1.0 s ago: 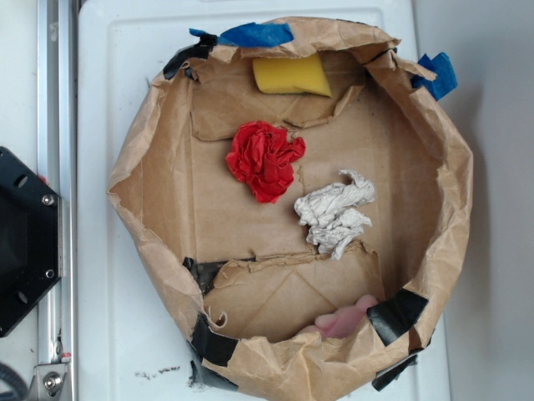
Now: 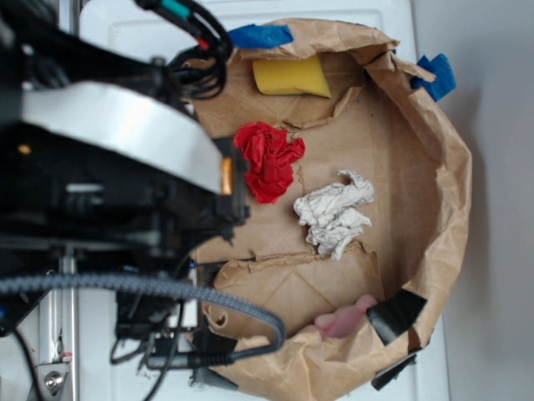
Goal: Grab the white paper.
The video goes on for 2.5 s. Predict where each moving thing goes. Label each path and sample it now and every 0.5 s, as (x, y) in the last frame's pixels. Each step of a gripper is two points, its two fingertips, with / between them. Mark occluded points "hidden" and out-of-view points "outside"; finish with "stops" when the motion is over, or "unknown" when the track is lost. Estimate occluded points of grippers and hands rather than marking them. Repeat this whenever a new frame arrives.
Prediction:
black robot gripper: (171, 138)/(167, 263) (195, 141)/(191, 263) (292, 159)/(286, 263) (324, 174)/(316, 256) (344, 199)/(338, 231) (330, 199)/(325, 230)

